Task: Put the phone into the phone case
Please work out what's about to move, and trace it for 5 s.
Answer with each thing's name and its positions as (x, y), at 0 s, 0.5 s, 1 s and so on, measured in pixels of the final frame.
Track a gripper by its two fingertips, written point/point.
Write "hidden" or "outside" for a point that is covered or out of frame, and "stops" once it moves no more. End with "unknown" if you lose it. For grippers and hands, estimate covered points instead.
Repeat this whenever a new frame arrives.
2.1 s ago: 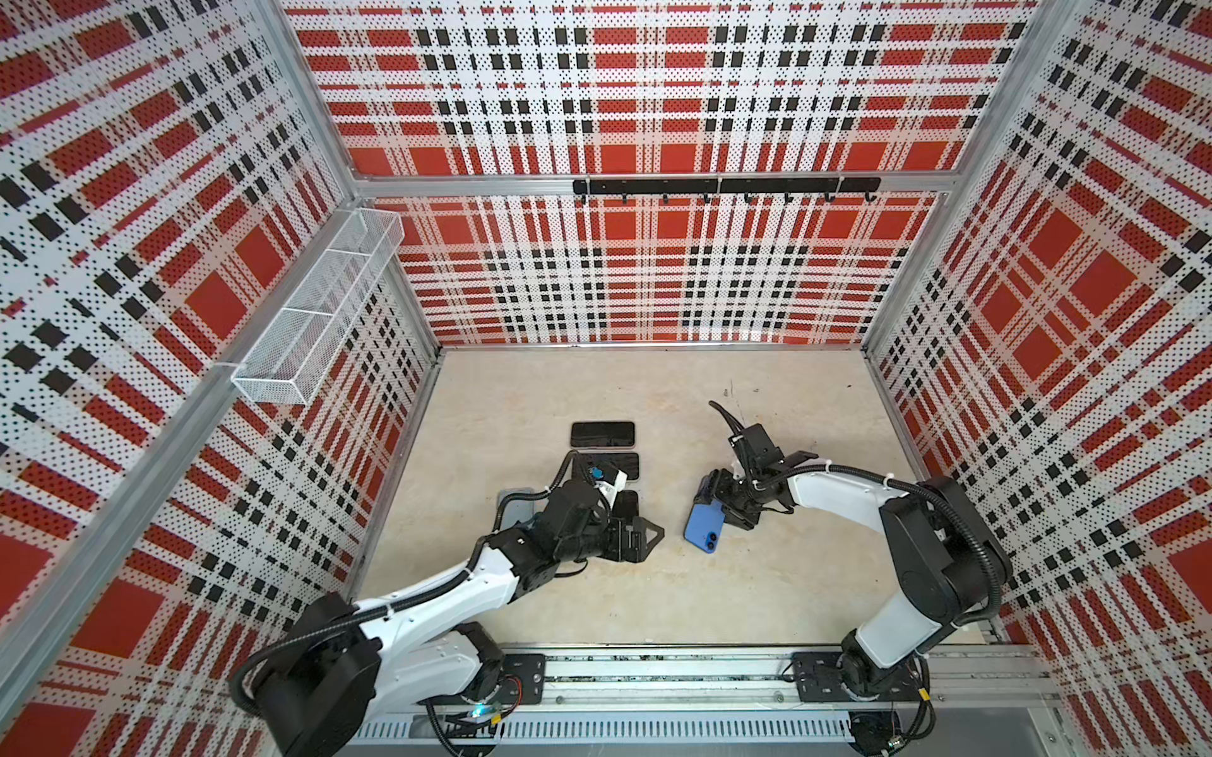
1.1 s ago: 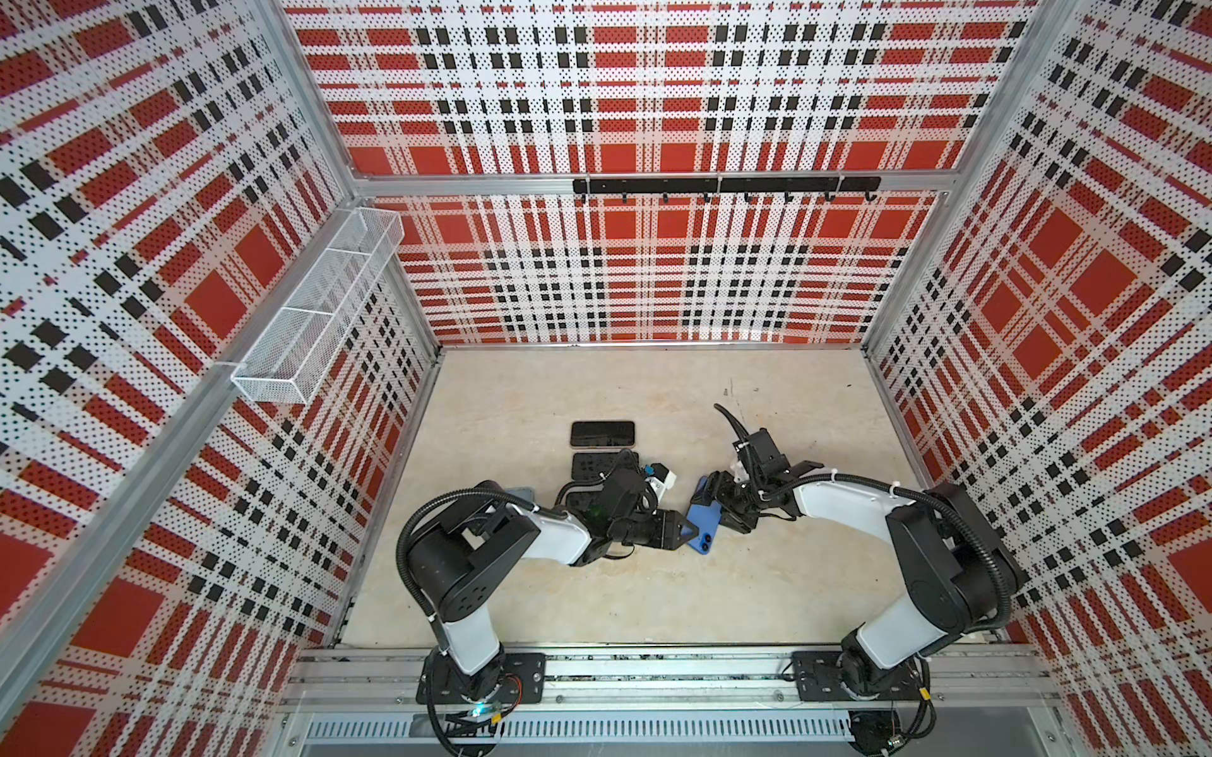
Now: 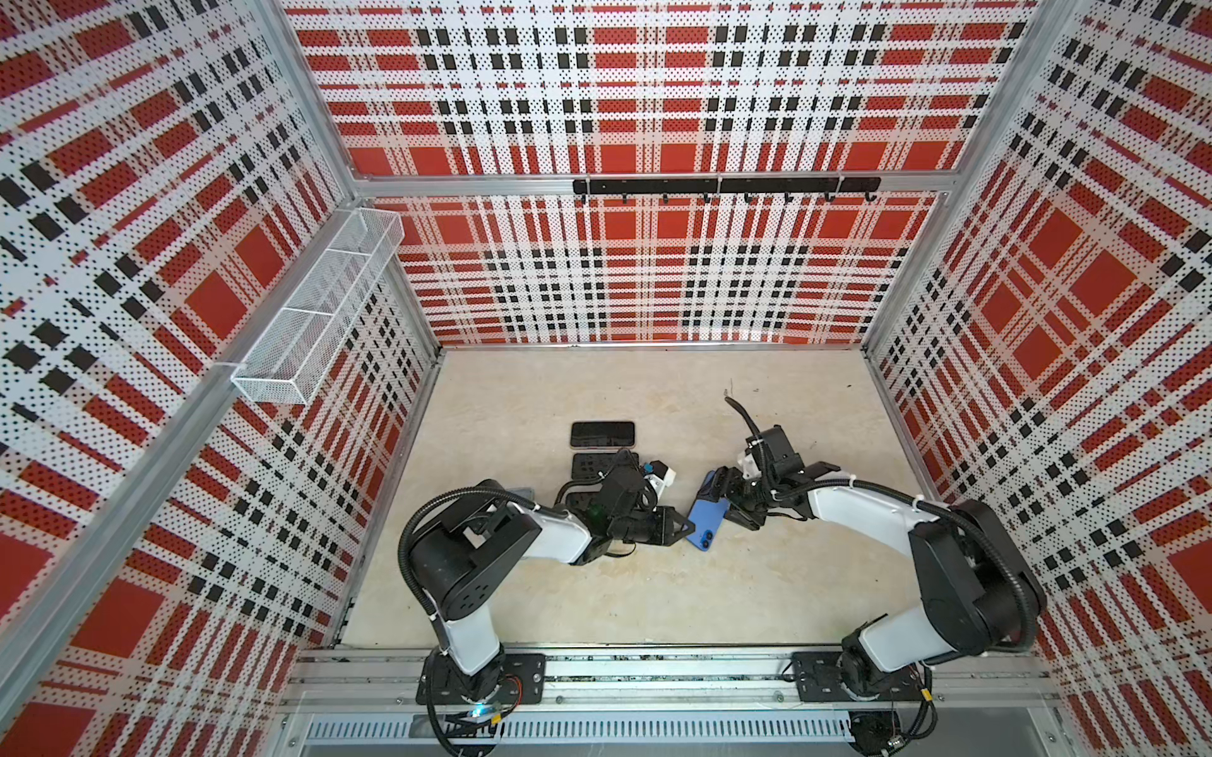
blue phone with black screen: (708, 515) (706, 502) (642, 447) (654, 447) (667, 447) (675, 447) (676, 448) (687, 431) (705, 403) (695, 441) (692, 458)
robot's left gripper: (692, 529)/(694, 529) (687, 517)/(690, 517) (624, 466)/(627, 467) (611, 479)/(613, 482) (637, 459)/(638, 462) (648, 460)/(648, 463) (648, 461)/(649, 464) (639, 435)/(652, 475) (558, 414)/(607, 444) (523, 561)/(547, 530) (500, 569)/(512, 537)
robot's right gripper: (701, 494)/(726, 513) (728, 461)/(756, 474) (731, 460)/(755, 462) (735, 442)/(756, 452) (719, 450)/(729, 473) (705, 438)/(708, 462) (687, 445)/(688, 451) (689, 441)/(689, 443) (716, 404)/(716, 405) (694, 447)/(695, 448) (696, 458)/(697, 459)

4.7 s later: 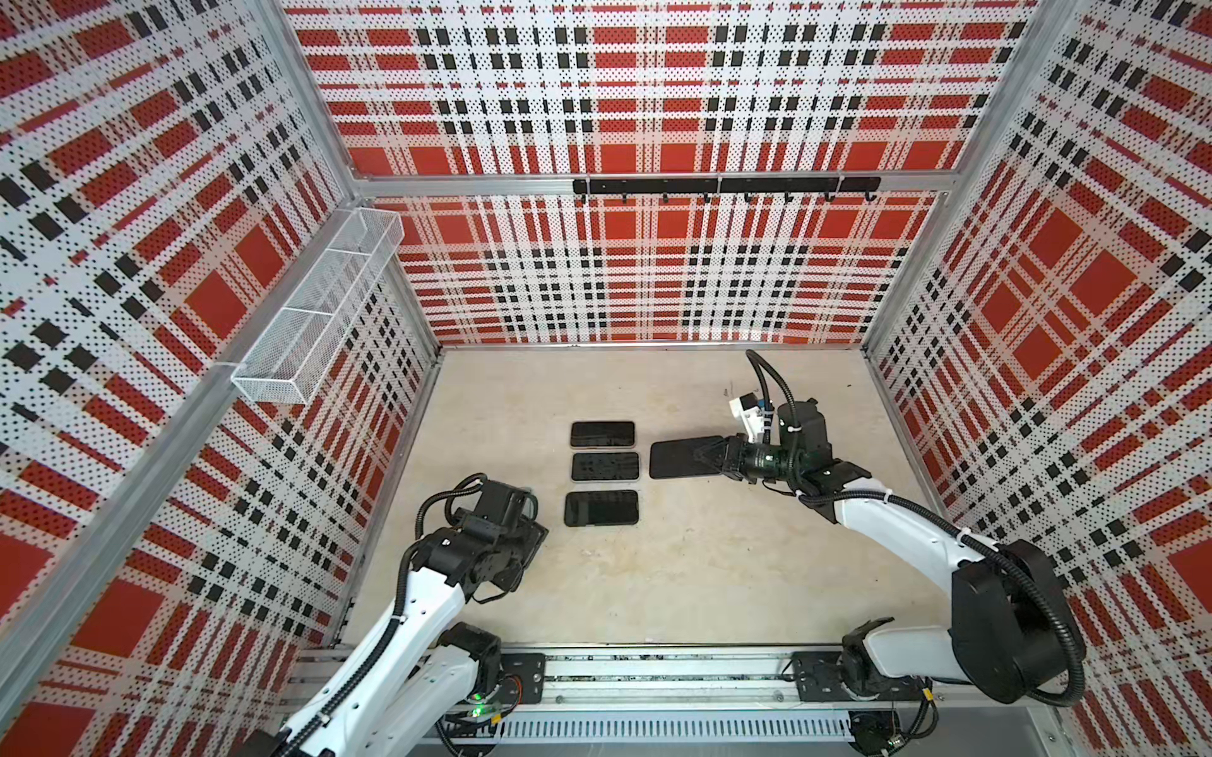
blue phone with black screen: (691, 456) (693, 459) (692, 461) (694, 462) (724, 449) (750, 449) (716, 511) (689, 542) (661, 546) (640, 546) (629, 549)
light blue phone case: (513, 524) (513, 524) (513, 521) (512, 514) (594, 529) (678, 552) (666, 572) (643, 563) (635, 560) stops
robot's left gripper: (522, 565)/(539, 534) (500, 570)/(510, 541) (509, 567)/(515, 549) (505, 554)/(505, 554) (516, 460)/(516, 460) (642, 544)/(642, 544) (624, 576)/(624, 576) (606, 566)/(610, 566) (583, 555)/(604, 547) (572, 572)/(598, 552) (589, 568)/(612, 546)
robot's right gripper: (695, 455)/(696, 456) (696, 458)/(697, 459) (694, 458)/(695, 459) (698, 461)/(699, 462) (739, 439)/(740, 439) (761, 445)/(761, 445) (718, 515)/(719, 515) (694, 540)/(695, 541) (664, 543)/(666, 543) (644, 542)/(645, 543) (638, 547)/(640, 548)

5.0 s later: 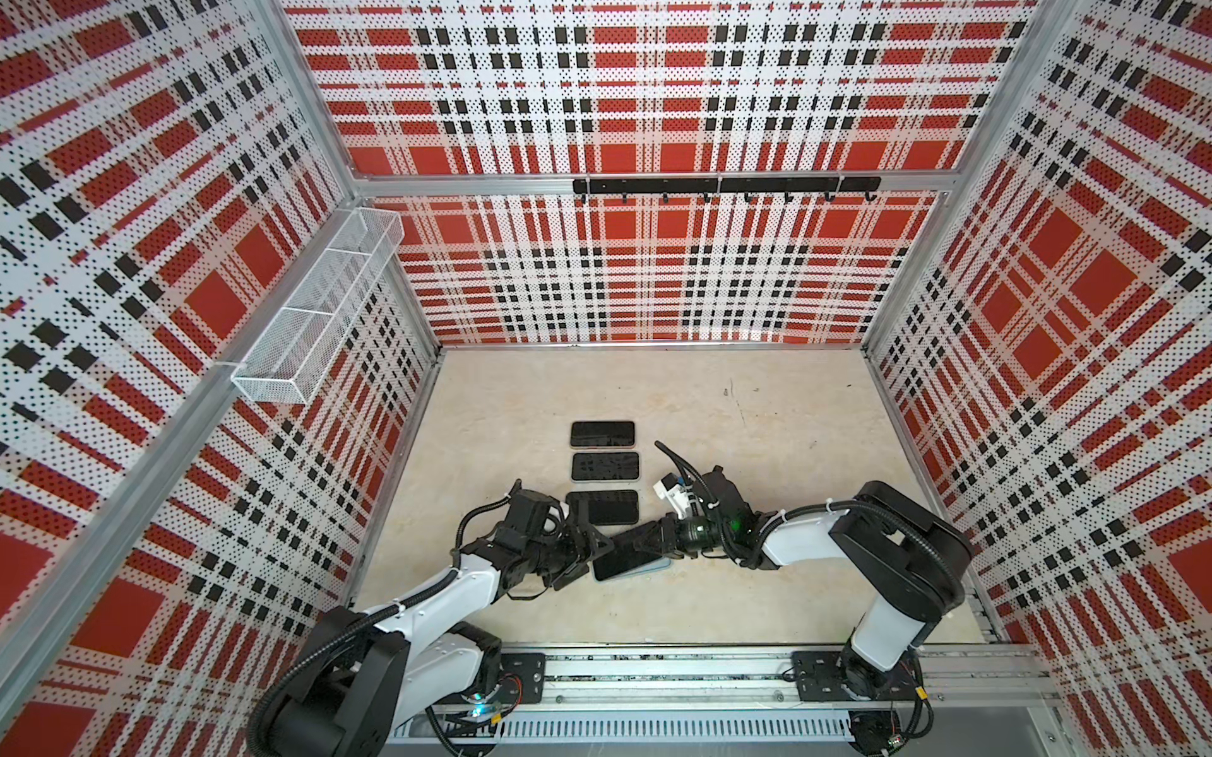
light blue phone case: (633, 558) (631, 558) (631, 558) (631, 558) (631, 558) (631, 557) (621, 555) (612, 555) (609, 553) (610, 550) (614, 536)
robot's left gripper: (590, 567)/(613, 546) (590, 566)/(613, 544) (591, 564)/(614, 542) (591, 563)/(612, 543) (592, 562)/(608, 547) (592, 558)/(608, 544) (591, 558)/(607, 544) (592, 557)/(606, 546) (594, 549)/(605, 541) (603, 542)/(606, 539) (607, 528)/(610, 526)
robot's right gripper: (637, 548)/(639, 548) (636, 556)/(643, 558) (638, 563)/(664, 559) (652, 552)/(678, 545) (660, 562)/(669, 560) (649, 565)/(671, 559) (640, 555)/(663, 555) (637, 564)/(652, 566) (641, 564)/(645, 565) (640, 561)/(646, 563) (669, 509)/(687, 510)

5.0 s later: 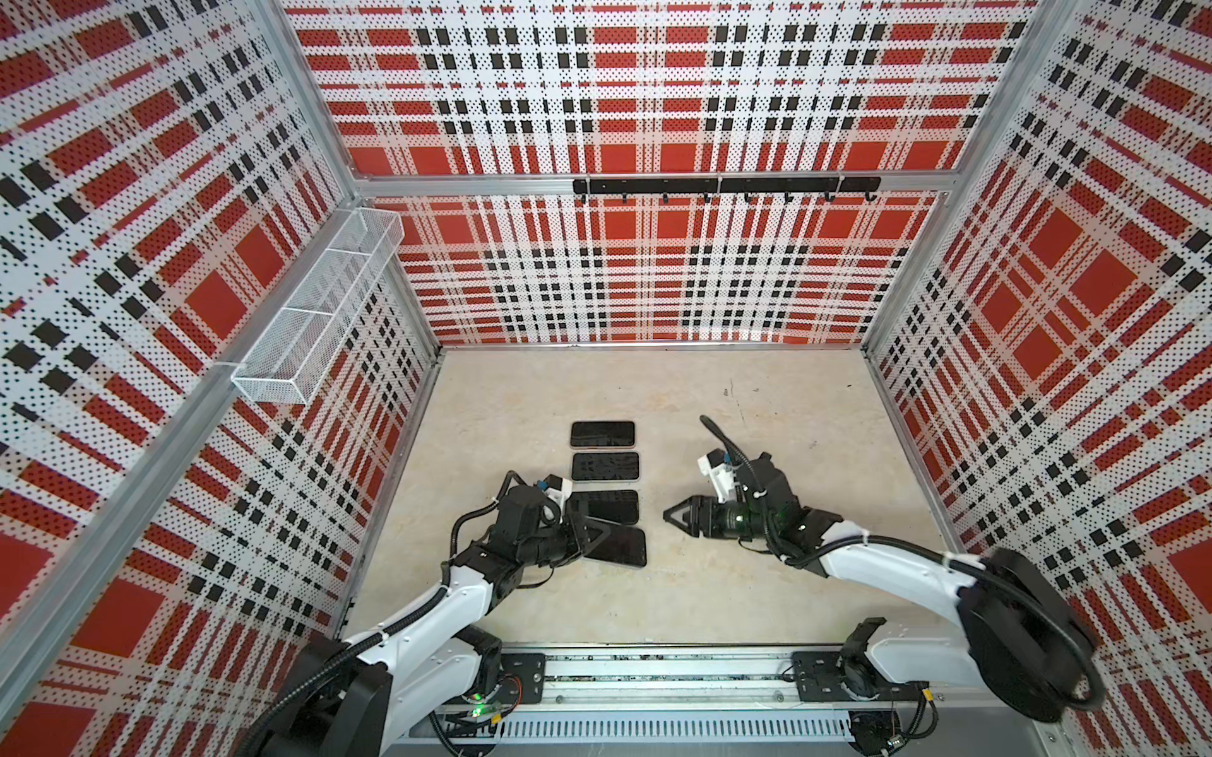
blue phone with black screen: (612, 541) (650, 466) (686, 471) (683, 467) (682, 467) (683, 467) (685, 461) (684, 453) (679, 448) (672, 444) (662, 448)
light blue phone case: (612, 541) (650, 466) (686, 471) (683, 467) (682, 467) (683, 467) (685, 461) (684, 453) (679, 448) (672, 444) (662, 448)
robot's left gripper: (606, 532)/(609, 530) (642, 454)/(643, 453) (677, 460)/(677, 459) (678, 458)/(678, 457) (677, 455)/(676, 454) (675, 455)/(675, 454) (676, 448)/(676, 446) (676, 439)/(675, 438) (671, 435)/(671, 434) (665, 437)/(665, 436) (657, 436)/(658, 434)
robot's right gripper: (666, 516)/(684, 518) (710, 485)/(727, 484) (706, 486)/(712, 482) (708, 471)/(711, 469) (711, 451)/(714, 450) (709, 452)/(709, 451) (709, 452)/(712, 452) (693, 472)/(694, 472) (695, 467)/(698, 469) (696, 453)/(698, 456) (692, 452)/(692, 453)

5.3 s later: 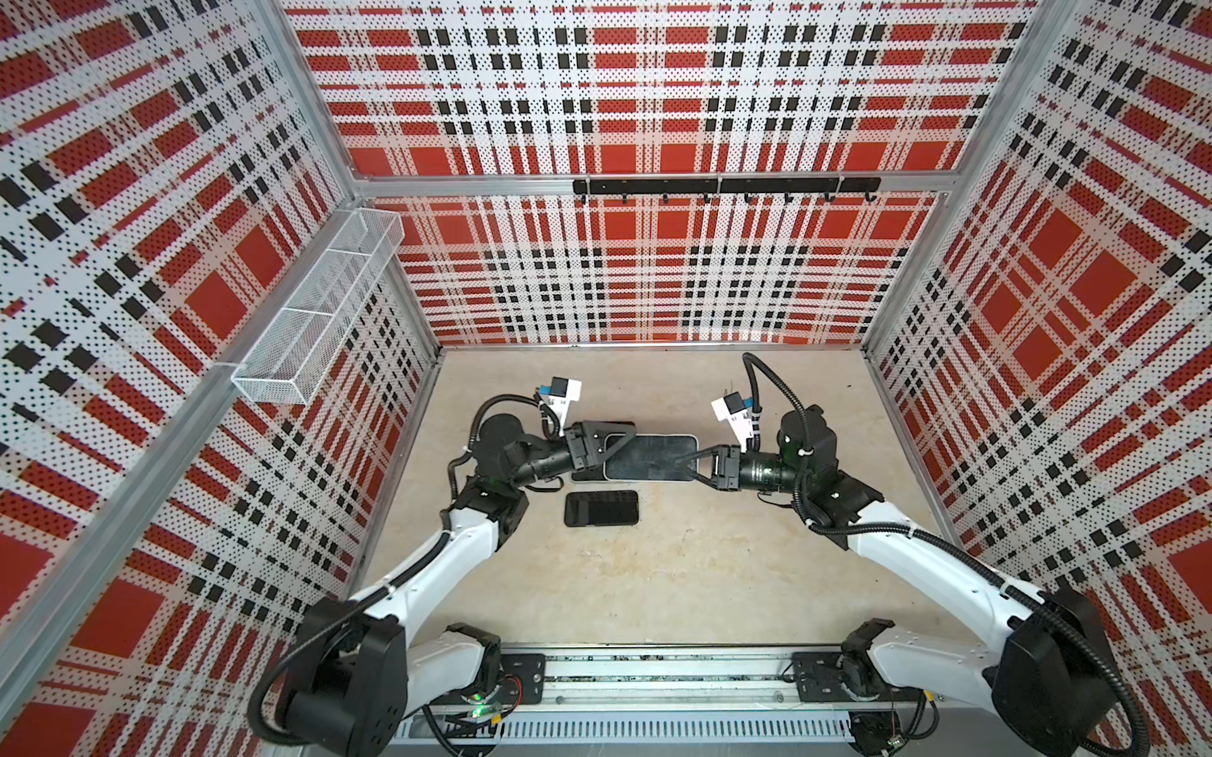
blue phone with black screen: (651, 456) (634, 539) (604, 539) stops
light blue phone case: (651, 456) (634, 539) (604, 539) stops
robot's left gripper: (624, 433)/(631, 430) (538, 439)/(574, 432) (527, 447)/(565, 439) (524, 451)/(564, 443) (506, 439)/(552, 431) (474, 463)/(524, 452) (461, 471)/(509, 458) (495, 447)/(539, 448) (496, 436)/(540, 438) stops
robot's right gripper: (677, 464)/(678, 464) (649, 542)/(651, 543) (624, 541)/(626, 543) (614, 540)/(616, 541) (645, 528)/(669, 535) (776, 419)/(810, 424) (807, 460)/(854, 460) (796, 460)/(840, 459) (789, 437)/(833, 435) stops

